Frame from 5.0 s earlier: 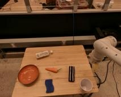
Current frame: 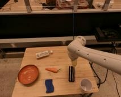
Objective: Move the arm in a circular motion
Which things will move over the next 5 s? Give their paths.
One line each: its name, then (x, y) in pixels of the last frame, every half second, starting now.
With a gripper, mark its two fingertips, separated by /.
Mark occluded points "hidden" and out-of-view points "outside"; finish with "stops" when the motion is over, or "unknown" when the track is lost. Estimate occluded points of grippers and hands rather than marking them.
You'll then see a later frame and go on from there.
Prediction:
robot's right gripper: (73, 65)/(68, 53) (69, 70)/(63, 57) (64, 70)/(58, 57) (67, 63)/(60, 52) (63, 63)/(57, 52) (68, 63)/(61, 51) (66, 65)/(59, 53) (67, 66)/(60, 54) (60, 66)/(51, 55) (60, 62)/(53, 51) (63, 61)/(56, 50)

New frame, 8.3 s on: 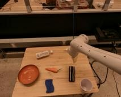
robot's right gripper: (73, 61)/(64, 51) (83, 63)/(75, 52) (86, 70)/(78, 59) (76, 73)/(67, 61) (63, 65)/(52, 56) (59, 59)/(49, 50) (68, 59)/(59, 49) (81, 61)/(73, 51) (92, 66)/(84, 55) (93, 73)/(83, 59) (80, 75)/(70, 62)

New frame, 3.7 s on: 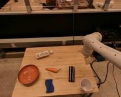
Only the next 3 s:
robot's right gripper: (86, 63)/(79, 52) (94, 69)/(86, 56) (88, 74)/(78, 61) (74, 75)/(63, 62) (66, 64)/(54, 54) (67, 53)/(57, 45) (74, 54)/(66, 45)

